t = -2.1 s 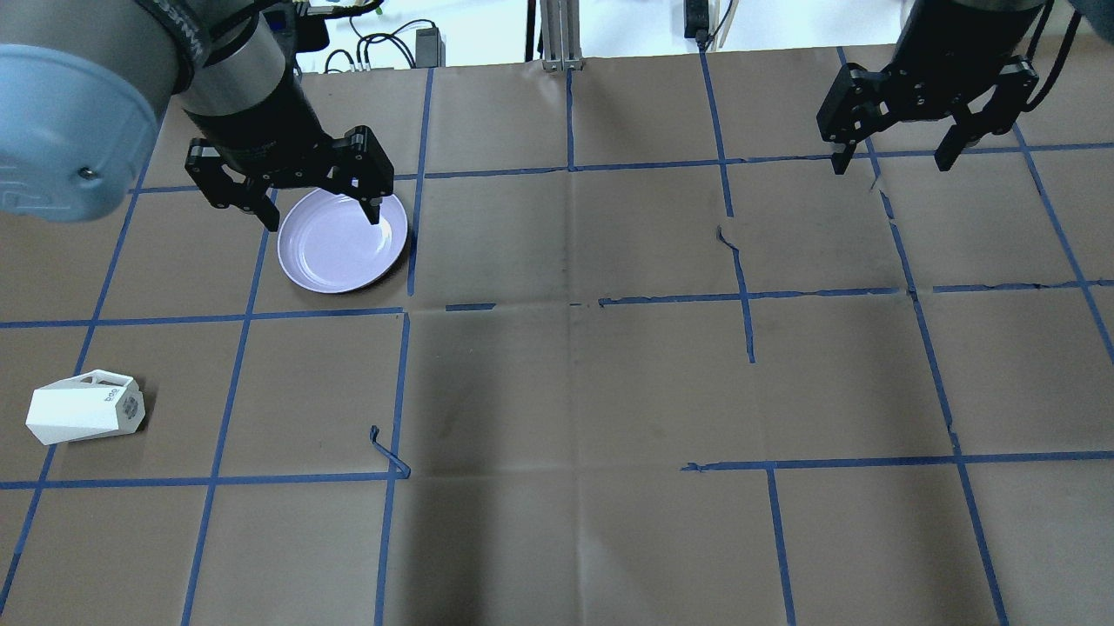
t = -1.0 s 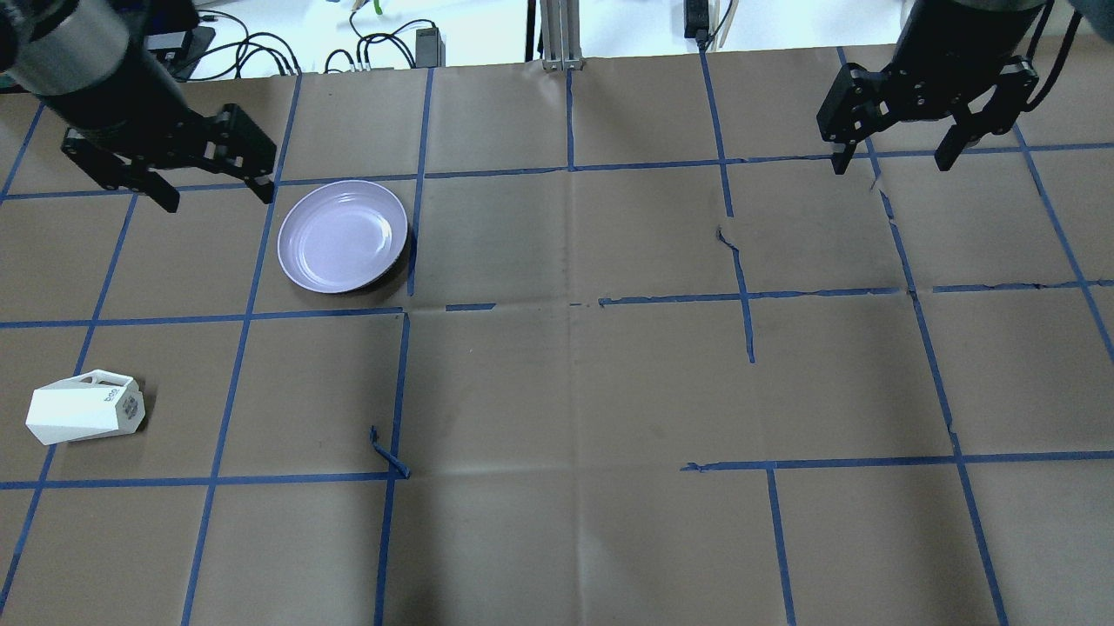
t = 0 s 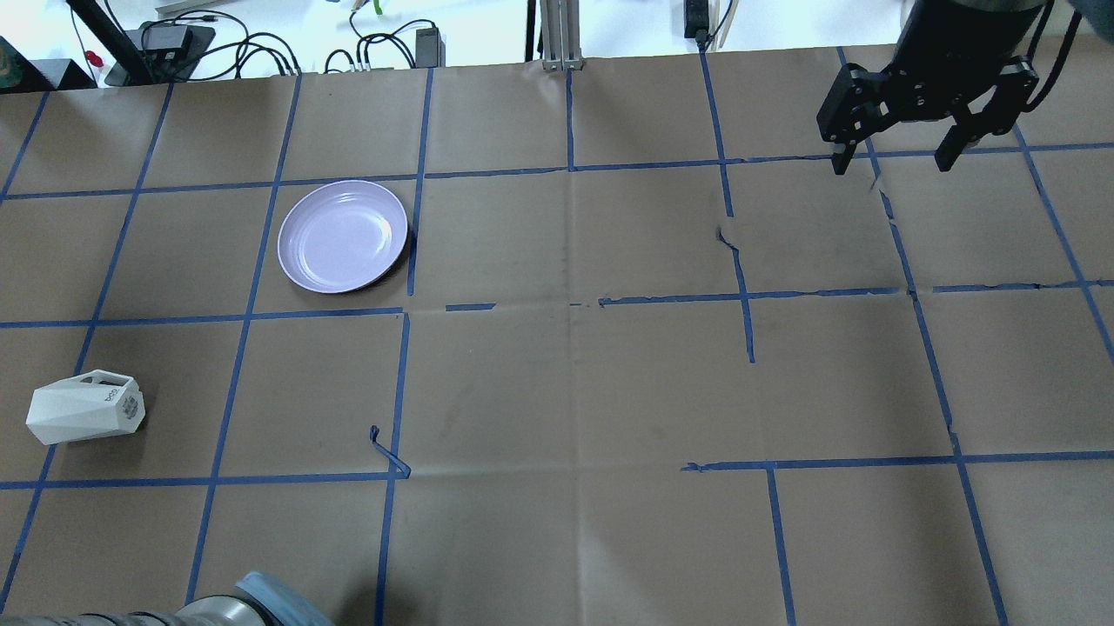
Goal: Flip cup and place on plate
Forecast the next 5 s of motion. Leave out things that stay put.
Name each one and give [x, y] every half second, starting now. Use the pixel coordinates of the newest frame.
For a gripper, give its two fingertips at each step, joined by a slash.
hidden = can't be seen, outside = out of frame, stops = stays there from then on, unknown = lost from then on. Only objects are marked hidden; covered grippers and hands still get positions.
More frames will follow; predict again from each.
white faceted cup: [85, 409] [85, 409] [85, 409] [85, 409] [85, 409] [85, 409] [85, 409] [71, 397] [31, 359] [25, 303] [103, 235]
robot's left gripper: outside outside outside outside [24, 410]/outside [56, 410]/[19, 394] [61, 404]/[35, 394] [45, 393]/[43, 393] outside outside [18, 196]/[20, 195]

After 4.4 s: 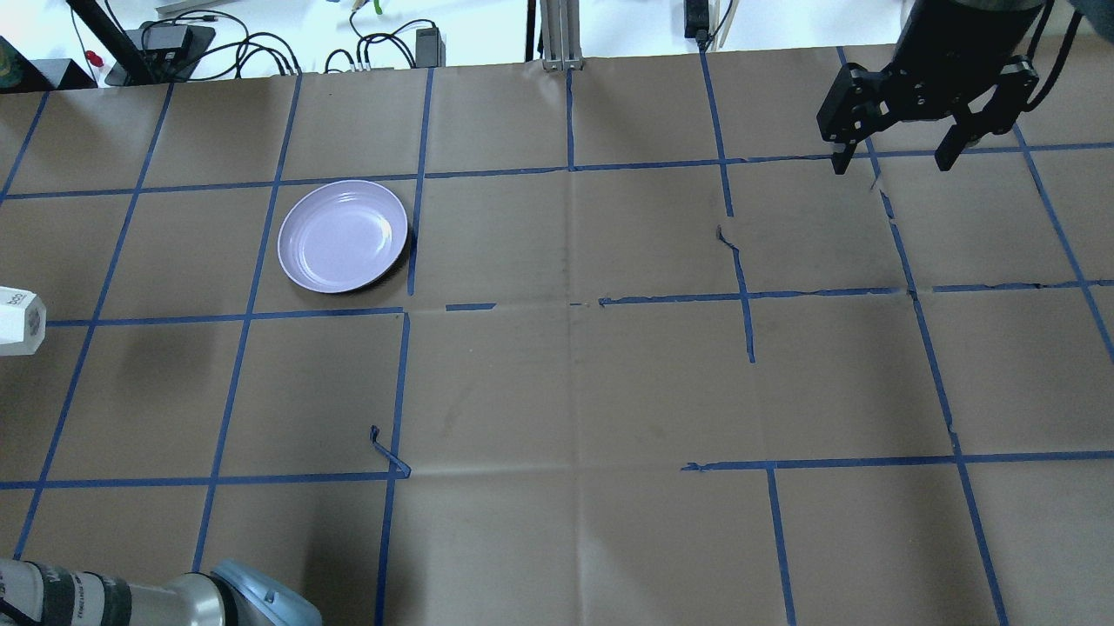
white faceted cup: [3, 322] [82, 253] [160, 185] [227, 129] [249, 135] [293, 196] [316, 230] [324, 231] stops
robot's left gripper: outside outside [135, 143]/[138, 143] [259, 113]/[262, 113] [299, 144]/[301, 145] [320, 189]/[322, 189] [338, 217]/[340, 217] [340, 216]/[345, 217] [293, 196]/[337, 206] [280, 190]/[356, 197] [287, 241]/[378, 242]

